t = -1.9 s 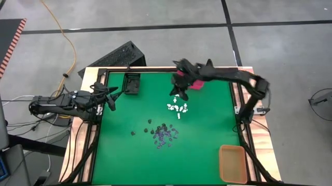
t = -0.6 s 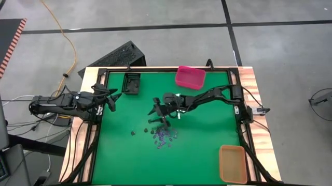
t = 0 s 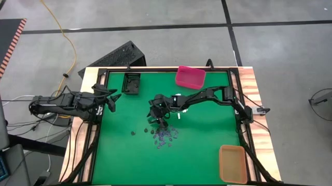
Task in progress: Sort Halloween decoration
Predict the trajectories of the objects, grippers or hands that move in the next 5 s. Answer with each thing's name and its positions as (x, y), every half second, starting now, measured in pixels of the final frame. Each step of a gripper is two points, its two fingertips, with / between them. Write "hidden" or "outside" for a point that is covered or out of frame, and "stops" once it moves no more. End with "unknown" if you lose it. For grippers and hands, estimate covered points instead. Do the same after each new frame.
small black skull decoration: (150, 121) (150, 121) (150, 121) (150, 121) (150, 120) (143, 109) (139, 94) (136, 90) (134, 88) stops
robot's right gripper: (150, 123)/(147, 116) (151, 124)/(148, 118) (151, 124)/(148, 118) (151, 123)/(149, 120) (150, 122)/(149, 119) (142, 111)/(141, 108) (138, 95)/(138, 91) (133, 88)/(133, 84) (133, 87)/(134, 83) (132, 90)/(133, 85) (136, 113)/(134, 109)

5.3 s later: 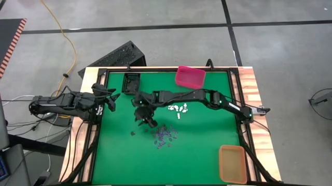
small black skull decoration: (146, 130) (146, 130) (146, 130) (146, 130) (146, 130) (143, 126) (139, 115) (133, 96) (132, 88) (132, 87) (132, 85)
robot's right gripper: (139, 126)/(136, 122) (146, 132)/(143, 128) (146, 132)/(143, 128) (146, 132)/(143, 128) (146, 132)/(144, 128) (145, 130)/(144, 128) (138, 117)/(137, 114) (131, 92)/(131, 89) (133, 84)/(134, 80) stops

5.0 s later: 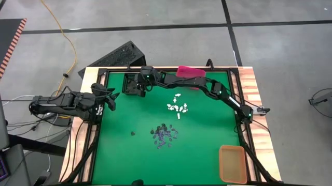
small black skull decoration: (133, 133) (133, 133) (133, 133) (133, 133) (133, 133) (133, 133) (133, 133) (133, 133) (130, 126) (128, 108) (127, 94)
robot's right gripper: (133, 84)/(134, 79) (132, 100)/(131, 95) (130, 125)/(127, 120) (130, 134)/(128, 128) (131, 135)/(129, 130) (133, 137)/(131, 132) (134, 135)/(132, 132) (134, 135)/(133, 132) (131, 128)/(131, 125) (127, 107)/(127, 104) (127, 90)/(128, 88)

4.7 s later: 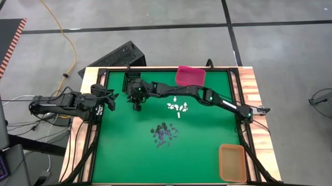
small black skull decoration: (128, 99) (127, 90) (128, 89) stops
robot's right gripper: (128, 99)/(128, 96) (128, 87)/(129, 84) (131, 84)/(133, 80) (133, 85)/(135, 80) (162, 82)/(163, 77) (185, 68)/(186, 65) (179, 95)/(179, 92) (167, 117)/(167, 111) (160, 124)/(160, 117) (163, 125)/(162, 119) (162, 125)/(162, 119)

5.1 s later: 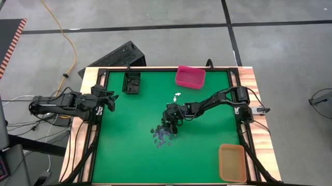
small black skull decoration: (163, 125) (159, 117) (154, 108) (149, 100) (144, 96) (139, 92) (133, 87) stops
robot's right gripper: (162, 125)/(162, 119) (163, 123)/(162, 120) (159, 119)/(159, 116) (148, 101)/(148, 98) (136, 89)/(136, 86) (132, 88)/(133, 84) (136, 92)/(136, 87) (163, 106)/(162, 104) (171, 117)/(170, 116) (169, 124)/(168, 120) (165, 127)/(164, 122)

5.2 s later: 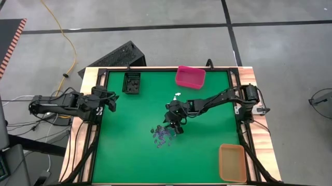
small black skull decoration: (165, 128) (165, 128) (165, 128) (165, 128) (166, 128) (166, 126) (156, 114) (145, 99) (136, 86) stops
robot's right gripper: (165, 127)/(163, 122) (165, 127)/(164, 122) (165, 128)/(164, 124) (165, 129)/(164, 125) (165, 131)/(164, 126) (165, 128)/(165, 125) (155, 116)/(155, 113) (146, 95)/(146, 92) (134, 87)/(134, 84) (133, 89)/(134, 83) (148, 93)/(148, 88)

